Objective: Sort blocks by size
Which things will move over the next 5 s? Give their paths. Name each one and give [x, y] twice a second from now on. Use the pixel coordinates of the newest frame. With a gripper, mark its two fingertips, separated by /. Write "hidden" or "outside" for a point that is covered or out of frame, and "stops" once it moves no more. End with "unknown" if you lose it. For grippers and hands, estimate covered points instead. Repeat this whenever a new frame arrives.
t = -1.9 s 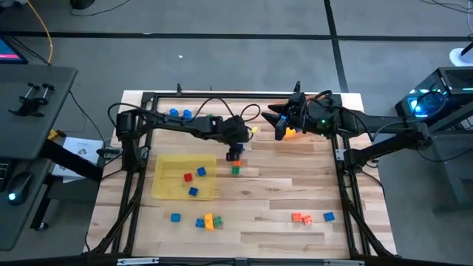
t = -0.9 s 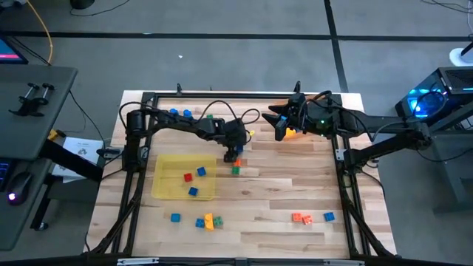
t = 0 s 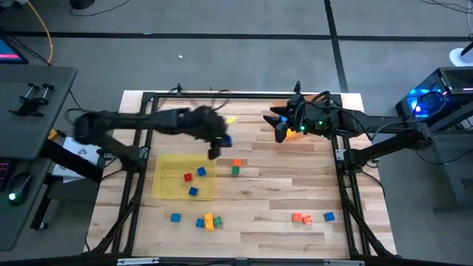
small blue block: [227, 140] hidden [197, 169] stops
robot's left gripper: [230, 139]/[230, 144] [193, 173]/[194, 177] [197, 150]/[203, 162] [204, 108]/[212, 118] [213, 105]/[215, 118] [209, 111]/[212, 123] [207, 118]/[208, 123] [222, 141]/[222, 144] [185, 166]/[186, 170] [171, 165]/[178, 174] [180, 111]/[191, 117]
robot's right gripper: [264, 117]/[270, 109] [264, 117]/[270, 110] [264, 117]/[270, 110] [258, 119]/[265, 114] [254, 122]/[261, 117] stops

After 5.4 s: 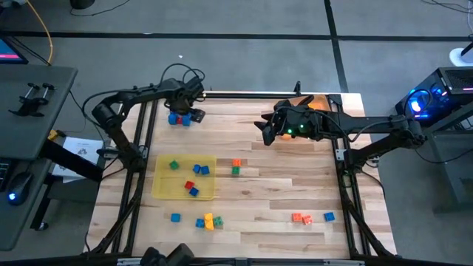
large blue block: [187, 117] [193, 122] [208, 118] hidden hidden hidden [283, 115] stops
large blue block: [173, 117] [173, 117] [173, 117] [173, 117] [173, 117] [173, 117] [173, 117] [173, 117] [173, 117] [179, 114] [208, 102]
robot's left gripper: [182, 114]/[193, 119] [189, 122]/[198, 126] [201, 126]/[204, 128] [241, 114]/[243, 116] [283, 114]/[285, 117] [291, 99]/[299, 109] [230, 86]/[240, 97] [173, 108]/[188, 112] [164, 114]/[178, 116] [170, 118]/[175, 118] [190, 91]/[193, 91]
robot's right gripper: [254, 123]/[261, 117] [255, 125]/[262, 118] [256, 126]/[262, 119] [271, 108]/[278, 101] [275, 103]/[283, 98] [275, 103]/[283, 98] [275, 104]/[283, 99] stops

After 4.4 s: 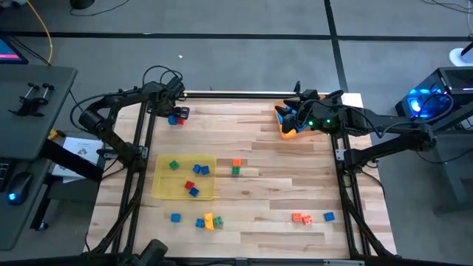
large blue block: [173, 117] [202, 104] [243, 109] [277, 127] hidden hidden hidden hidden [284, 117] stops
small blue block: [175, 217] [175, 217] [175, 217] [175, 217] [175, 217] [175, 217] hidden hidden hidden [184, 183] hidden
robot's left gripper: [168, 117]/[176, 118] [180, 98]/[182, 98] [245, 118]/[247, 118] [287, 117]/[289, 118] [273, 112]/[280, 121] [229, 155]/[232, 169] [179, 208]/[173, 227] [176, 210]/[175, 228] [175, 215]/[174, 224] [182, 204]/[182, 208] [177, 173]/[181, 179]
robot's right gripper: [276, 107]/[283, 102] [276, 107]/[283, 102] [275, 106]/[283, 102] [275, 106]/[283, 102] [275, 106]/[283, 102] [274, 111]/[281, 105] [273, 116]/[279, 109] stops

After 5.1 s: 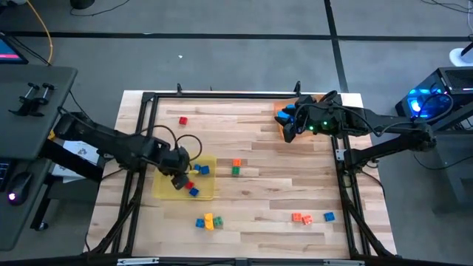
large yellow block: [209, 221] [209, 221] hidden hidden [209, 221] hidden hidden [236, 177] [267, 142] hidden hidden
small blue block: [200, 223] [200, 223] hidden hidden hidden hidden hidden [190, 220] stops
robot's left gripper: [177, 171]/[182, 179] [198, 190]/[208, 197] [210, 205]/[223, 211] [201, 215]/[215, 218] [207, 215]/[220, 215] [204, 219]/[214, 220] [202, 212]/[206, 214] [229, 179]/[232, 183] [275, 139]/[277, 142] [270, 101]/[272, 101] [287, 94]/[290, 96]
robot's right gripper: [275, 118]/[282, 111] [275, 118]/[282, 111] [273, 131]/[278, 125] [272, 134]/[278, 128] [269, 140]/[275, 133] [270, 141]/[276, 133] [270, 141]/[276, 133] [264, 148]/[267, 140] [271, 125]/[275, 117] [270, 113]/[276, 105] [271, 103]/[277, 97]

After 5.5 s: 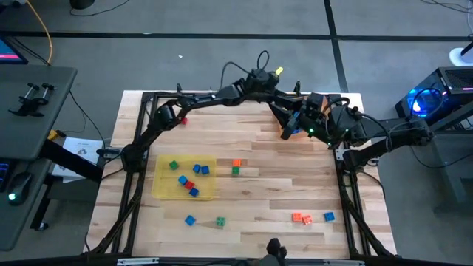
small orange block: [296, 217] [296, 217] hidden hidden hidden hidden hidden hidden hidden hidden [202, 161]
robot's left gripper: [287, 93]/[294, 100] [263, 115]/[264, 124] [224, 103]/[226, 114] [223, 105]/[225, 117] [222, 110]/[225, 120] [221, 110]/[225, 120] [221, 110]/[225, 120] [224, 110]/[224, 120] [212, 91]/[208, 101] [200, 91]/[192, 101] [201, 91]/[192, 100]
robot's right gripper: [270, 104]/[276, 98] [282, 118]/[288, 110] [292, 206]/[294, 195] [299, 224]/[300, 213] [299, 226]/[299, 214] [296, 224]/[296, 210] [296, 226]/[296, 212] [301, 219]/[301, 212] [281, 169]/[284, 163] [210, 162]/[211, 156] [197, 168]/[199, 154]

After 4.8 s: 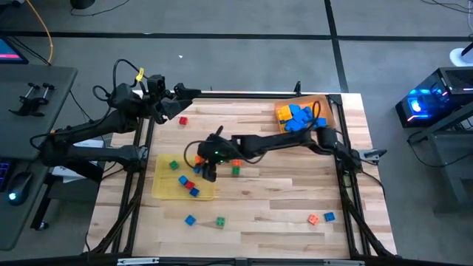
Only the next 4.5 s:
small orange block: [200, 159] [204, 163] [208, 167] [208, 167] [208, 167] [208, 167] [208, 167] [208, 167] hidden [208, 167]
small orange block: [313, 219] [313, 219] [313, 219] hidden hidden hidden hidden [219, 138] [205, 162] [207, 185]
robot's left gripper: [201, 91]/[192, 100] [201, 91]/[193, 101] [200, 89]/[193, 99] [199, 84]/[193, 93] [198, 82]/[193, 91] [198, 82]/[193, 91] [198, 80]/[193, 90] [197, 78]/[193, 87] [197, 78]/[193, 87] [204, 106]/[212, 111]
robot's right gripper: [197, 164]/[198, 157] [210, 164]/[212, 149] [278, 187]/[283, 172] [312, 228]/[322, 215] [309, 229]/[319, 215] [314, 225]/[317, 219] [272, 166]/[276, 161] [215, 139]/[218, 135] [200, 165]/[203, 153] [226, 143]/[230, 129]

